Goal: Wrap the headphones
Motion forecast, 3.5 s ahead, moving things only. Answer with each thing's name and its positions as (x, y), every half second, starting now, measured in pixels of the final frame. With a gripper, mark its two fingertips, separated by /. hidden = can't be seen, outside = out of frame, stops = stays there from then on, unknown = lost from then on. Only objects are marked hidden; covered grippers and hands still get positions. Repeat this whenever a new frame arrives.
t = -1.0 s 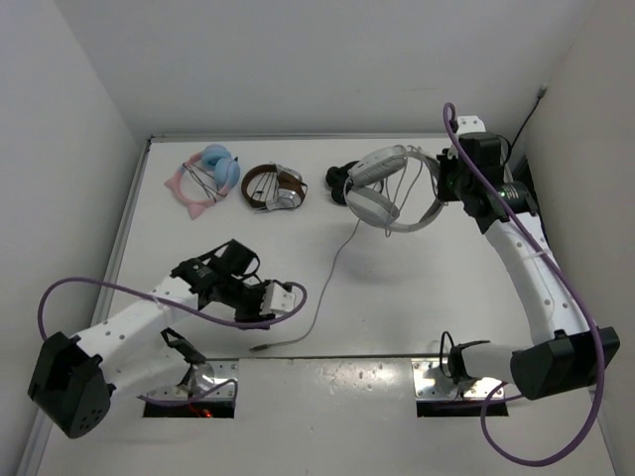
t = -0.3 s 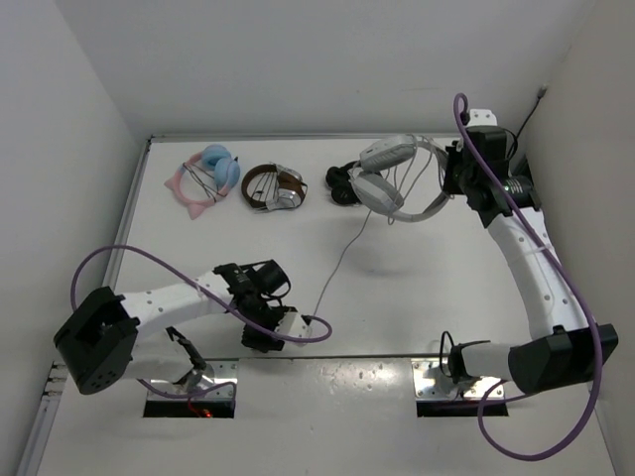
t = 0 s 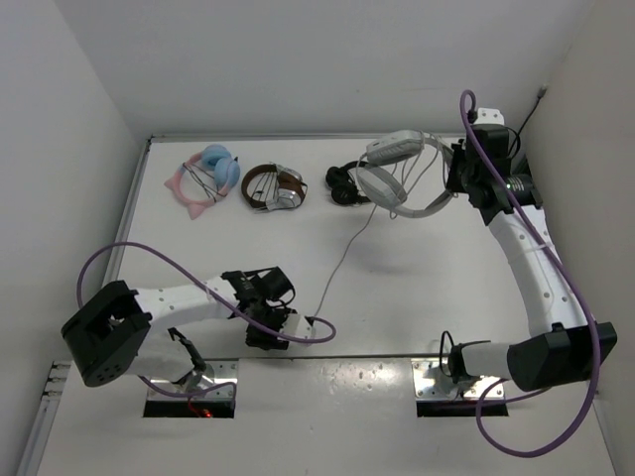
white headphones with cable: (404, 175) (402, 175) (379, 182) (362, 203) (353, 228) (354, 233) (364, 177) (353, 178)
robot's left gripper: (273, 334)/(267, 350) (280, 331)/(280, 331) (341, 265)/(341, 265) (336, 167)/(337, 167) (305, 99)/(305, 100) (287, 149)/(288, 149) (287, 206)/(287, 206) (327, 247)/(328, 248)
robot's right gripper: (455, 175)/(458, 176) (456, 175)/(459, 176) (423, 178)/(425, 178) (401, 198)/(404, 198) (392, 214)/(394, 213) (392, 217)/(394, 216) (402, 186)/(404, 187) (400, 180)/(402, 180)

